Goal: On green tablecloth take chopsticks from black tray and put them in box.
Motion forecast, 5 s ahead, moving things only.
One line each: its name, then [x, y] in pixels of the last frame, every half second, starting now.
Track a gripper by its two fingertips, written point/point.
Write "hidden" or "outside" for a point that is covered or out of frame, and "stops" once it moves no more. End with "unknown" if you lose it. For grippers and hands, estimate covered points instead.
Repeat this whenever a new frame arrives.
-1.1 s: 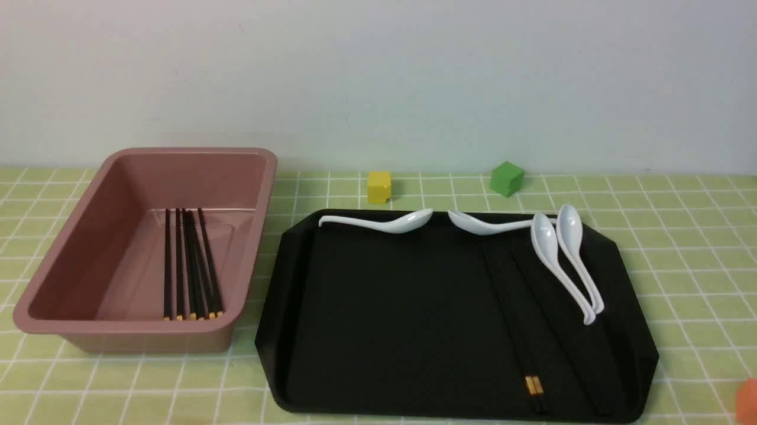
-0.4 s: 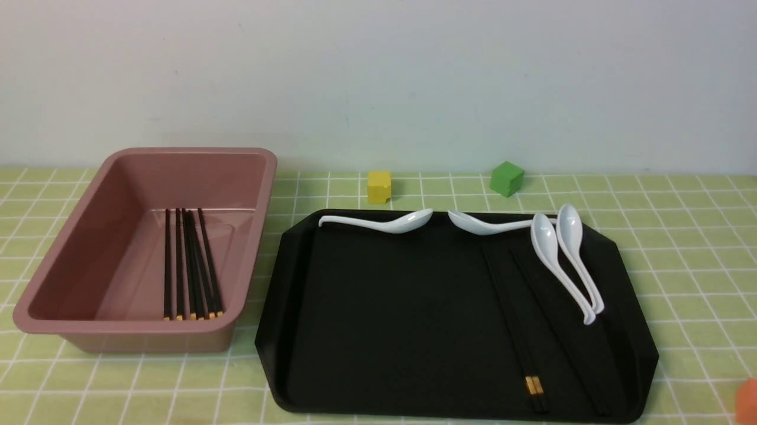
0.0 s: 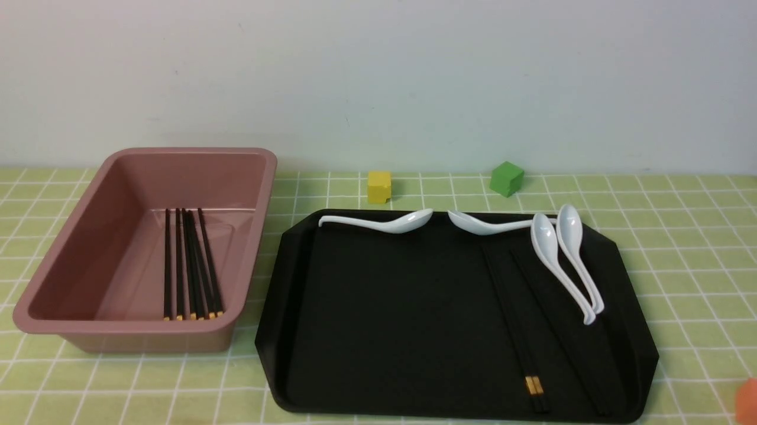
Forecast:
pair of black chopsticks with gold bands: [513, 329] [513, 329] [513, 329] [513, 329] [513, 329] [514, 329] [513, 324] [457, 281] [222, 231] [164, 237] [171, 264]
robot's right gripper: outside outside outside outside [634, 413]/[638, 413] [528, 351]/[557, 347] [518, 359]/[543, 354] [460, 285]/[472, 285] [181, 210]/[197, 209] [167, 222]/[177, 219] [532, 79]/[533, 78]

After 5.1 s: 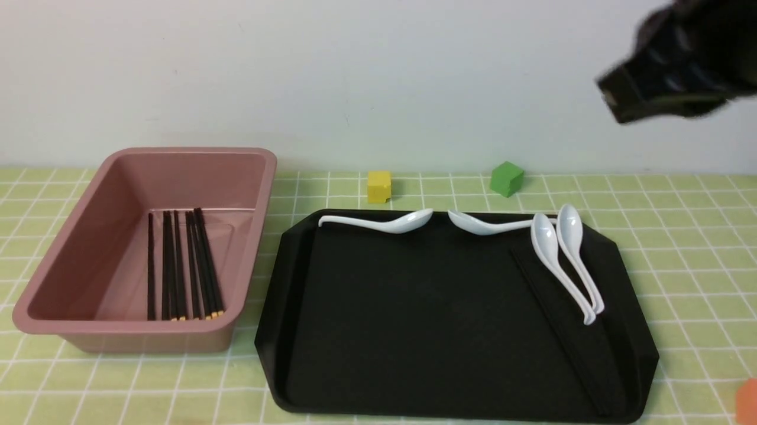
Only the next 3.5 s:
robot's right gripper: [624, 110]/[625, 109] [721, 324]/[723, 323] [696, 355]/[699, 353] [696, 356]/[700, 353] [749, 406]/[756, 404] outside stops

